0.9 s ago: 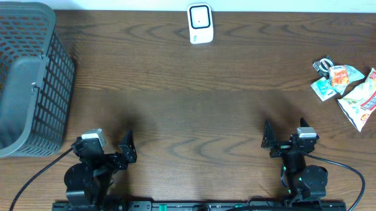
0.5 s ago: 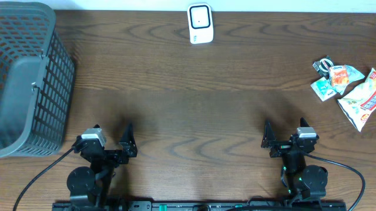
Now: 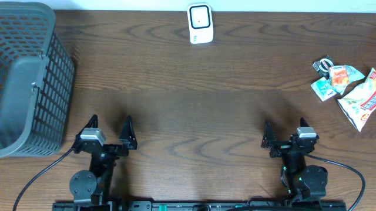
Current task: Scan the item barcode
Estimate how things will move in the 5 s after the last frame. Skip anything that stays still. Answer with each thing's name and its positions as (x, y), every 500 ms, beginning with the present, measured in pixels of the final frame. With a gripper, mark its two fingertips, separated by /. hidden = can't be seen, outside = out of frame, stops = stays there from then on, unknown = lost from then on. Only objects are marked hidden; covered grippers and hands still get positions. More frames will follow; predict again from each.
robot's left gripper: (98, 115)/(129, 115) (101, 114)/(132, 116) (104, 117)/(135, 121) (102, 118)/(133, 120) (98, 119)/(129, 120) stops

